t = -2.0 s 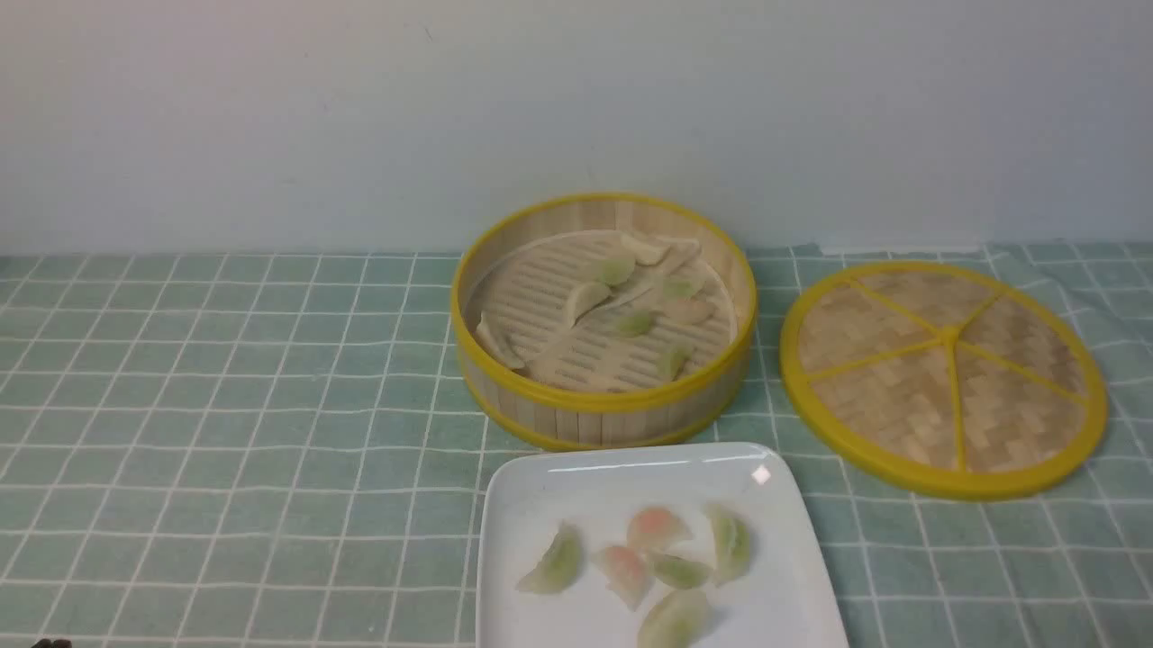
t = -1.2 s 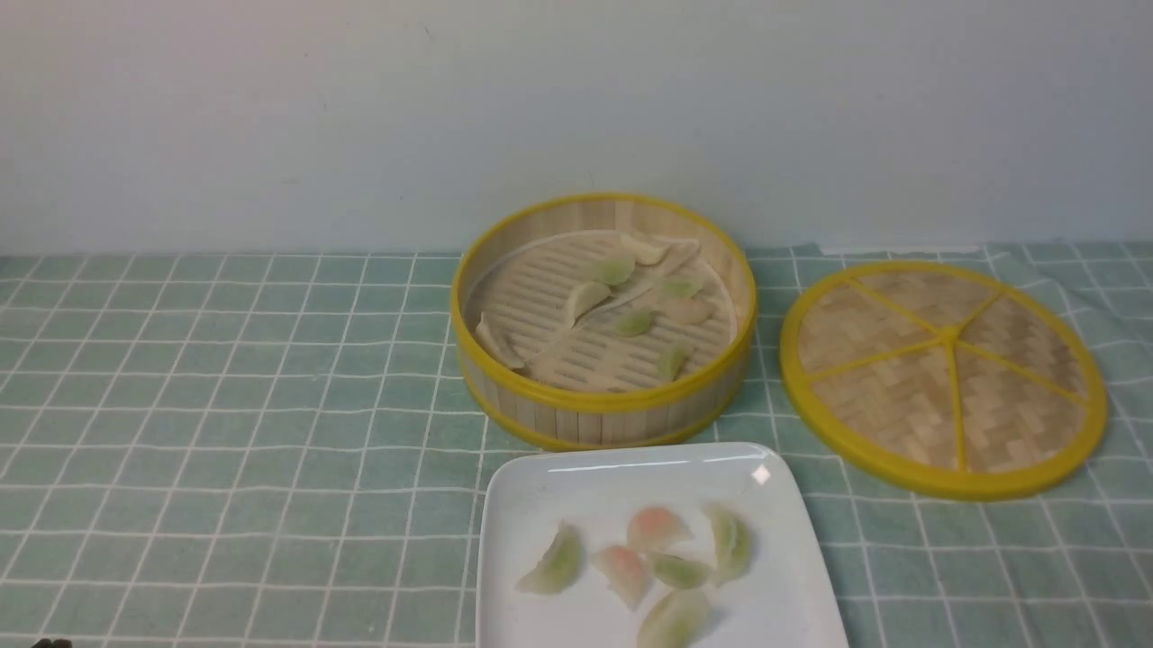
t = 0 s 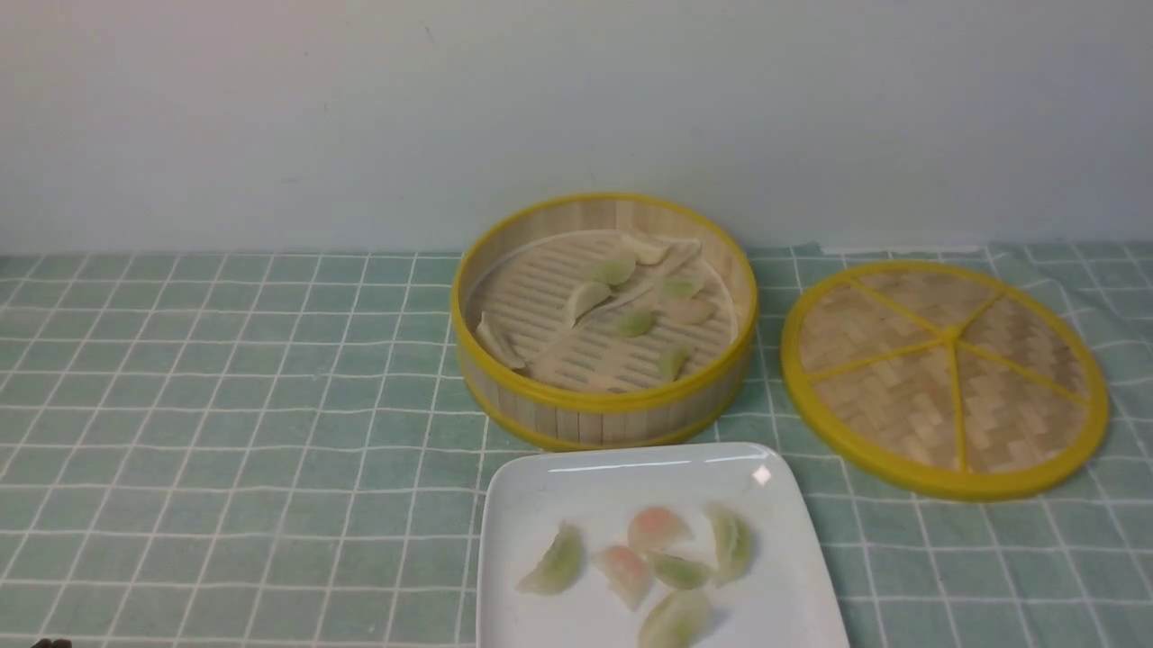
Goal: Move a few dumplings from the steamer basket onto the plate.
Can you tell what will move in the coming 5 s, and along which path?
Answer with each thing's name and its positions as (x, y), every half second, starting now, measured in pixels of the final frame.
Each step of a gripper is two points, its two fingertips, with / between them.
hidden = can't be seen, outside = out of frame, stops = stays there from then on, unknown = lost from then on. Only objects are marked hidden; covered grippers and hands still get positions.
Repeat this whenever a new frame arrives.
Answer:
green dumpling: (674, 360) (674, 360) (674, 360) (674, 360) (656, 338) (655, 336) (654, 333) hidden (654, 333) stops
robot's left gripper: outside (20, 568)/(20, 568) outside (195, 485)/(195, 485) (206, 493)/(206, 493) (206, 495)/(206, 495) (206, 495)/(206, 495) (207, 489)/(207, 489) (379, 317)/(379, 317) (561, 268)/(580, 276) (571, 291)/(606, 307)
robot's right gripper: outside (974, 162)/(974, 161) (744, 236)/(747, 232) (676, 315)/(697, 284) (676, 332)/(696, 305) (652, 173)/(671, 163) (654, 554)/(670, 535) outside/(651, 595) (697, 362)/(701, 358) (968, 370)/(968, 370) (994, 370)/(995, 370)

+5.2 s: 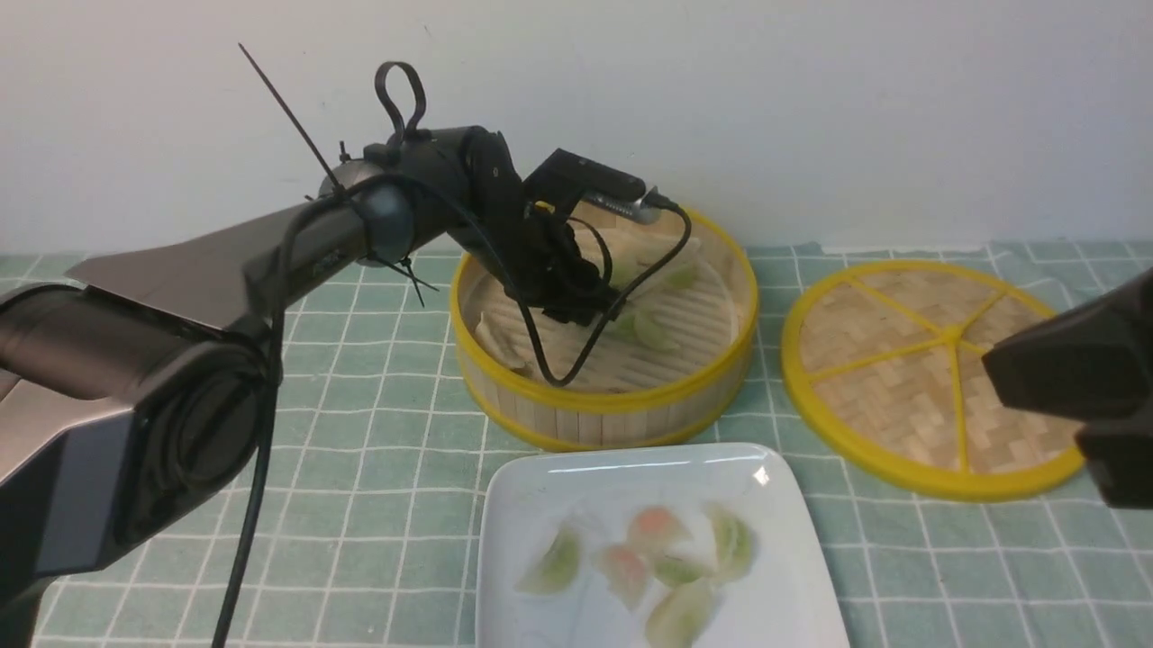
white dumpling: hidden hidden (559, 289) (555, 462) (551, 602) stops
robot's left gripper: (581, 306)/(597, 313) (547, 252)/(564, 261) (510, 287)/(530, 295) (570, 595)/(587, 610) (562, 534)/(598, 566) (433, 402)/(433, 402) (262, 504)/(262, 504) (259, 510)/(259, 510) (151, 483)/(151, 483) outside outside
robot's right gripper: (1006, 375)/(1006, 375) (1014, 393)/(1014, 393) (1000, 395)/(1000, 395) (998, 393)/(998, 393) outside outside outside stops

